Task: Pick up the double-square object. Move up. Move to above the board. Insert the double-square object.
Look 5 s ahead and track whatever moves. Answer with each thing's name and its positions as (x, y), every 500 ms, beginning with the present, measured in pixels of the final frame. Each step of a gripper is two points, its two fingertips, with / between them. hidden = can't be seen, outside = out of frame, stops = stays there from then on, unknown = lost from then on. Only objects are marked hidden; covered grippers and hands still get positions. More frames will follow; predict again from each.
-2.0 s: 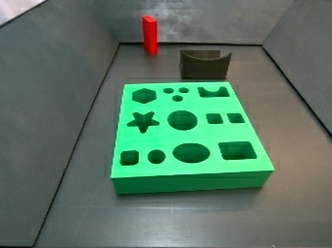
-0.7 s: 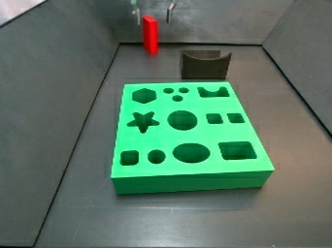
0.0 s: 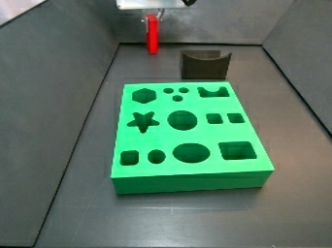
red double-square object: (152, 34) (151, 33) (151, 24) (151, 15) (157, 0) hidden hidden (163, 0) (163, 0) (162, 0) (179, 0)
gripper: (159, 31)/(147, 32) (157, 30)/(146, 31) (157, 29)/(146, 30) (158, 11)/(146, 11) outside outside outside outside outside outside outside

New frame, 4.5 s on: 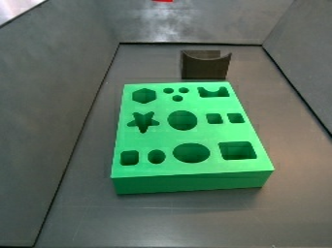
red double-square object: (162, 0) (179, 0) (196, 0) (215, 0) (232, 0) (237, 0) (242, 5) (233, 31) (241, 58) (238, 74) (233, 86)
gripper: outside outside outside outside outside outside outside (239, 31)/(231, 25) (247, 61)/(240, 52) (237, 86)/(232, 74) (232, 98)/(226, 85)

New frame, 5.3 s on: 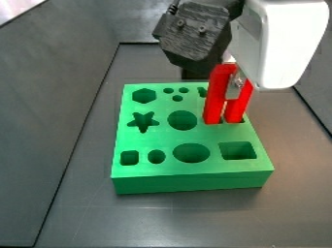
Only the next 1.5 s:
red double-square object: (230, 94) (228, 96) (226, 101) (228, 114)
green board with shaped holes: (186, 134) (182, 133) (179, 133) (182, 134)
gripper: (233, 100)/(225, 86) (237, 99)/(229, 86) (225, 108)/(220, 94) (229, 125)/(225, 111)

